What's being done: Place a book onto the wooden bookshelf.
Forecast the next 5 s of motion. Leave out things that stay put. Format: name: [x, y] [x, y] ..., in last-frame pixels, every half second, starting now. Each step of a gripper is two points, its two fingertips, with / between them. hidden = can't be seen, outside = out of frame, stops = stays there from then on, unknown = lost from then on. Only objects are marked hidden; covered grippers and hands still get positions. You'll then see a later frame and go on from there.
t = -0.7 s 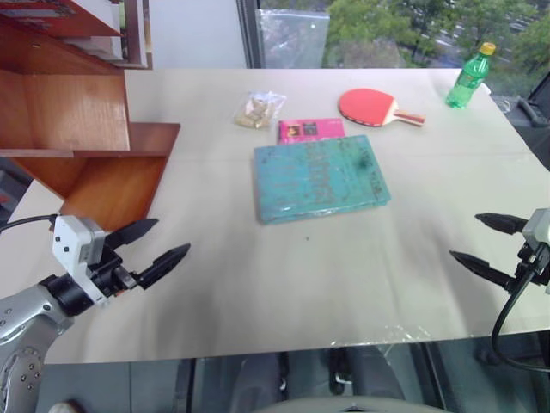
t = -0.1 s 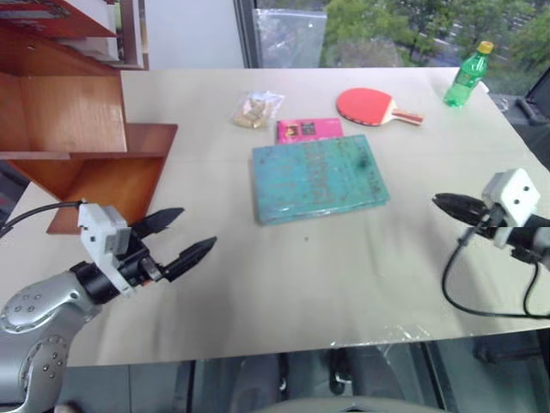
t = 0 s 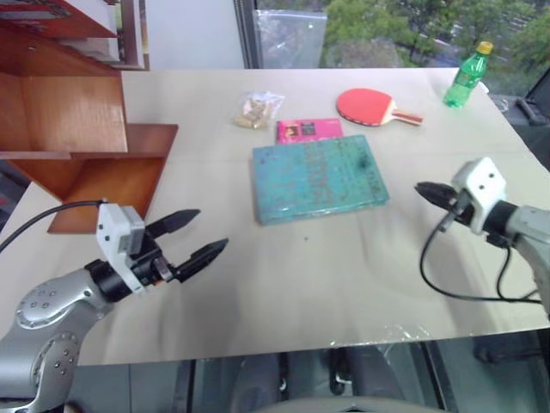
teal hardcover book: [319, 177] [312, 178] [302, 178] [289, 178] [281, 178] [283, 177] [285, 177] [290, 177] [295, 175] [282, 171] [264, 158]
left gripper: [200, 211]/[229, 239] [216, 223]/[244, 252] [227, 232]/[255, 260] [230, 233]/[257, 260] [235, 235]/[263, 260] [244, 241]/[268, 257] [269, 223]/[277, 224] [270, 202]/[275, 191] [267, 184]/[272, 170] [257, 177]/[259, 171] [242, 163]/[245, 160]
right gripper: [417, 183]/[414, 188] [392, 191]/[390, 195] [369, 198]/[368, 202] [353, 196]/[352, 199] [354, 190]/[351, 197] [389, 202]/[374, 241] [388, 207]/[371, 260] [388, 207]/[370, 262] [391, 205]/[372, 260] [387, 199]/[367, 253] [377, 192]/[357, 245]

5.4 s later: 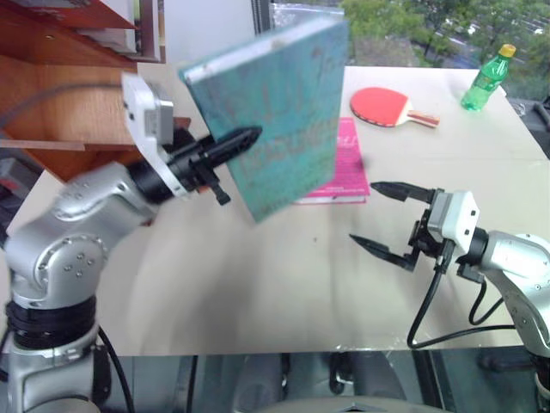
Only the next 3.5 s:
teal hardcover book: [273, 114] [256, 100] [99, 124] [80, 146] [91, 143] [84, 146] stops
left gripper: [257, 129]/[262, 130] [219, 89]/[223, 102] [43, 114]/[41, 132] [54, 139]/[52, 158] [65, 132]/[69, 159] [49, 142]/[72, 181] [131, 196]/[161, 232] [194, 210]/[226, 237]
right gripper: [370, 184]/[349, 235] [354, 173]/[336, 222] [344, 161]/[330, 209] [342, 126]/[322, 190] [346, 106]/[322, 173] [343, 102]/[320, 171] [341, 148]/[327, 205] [348, 182]/[335, 231]

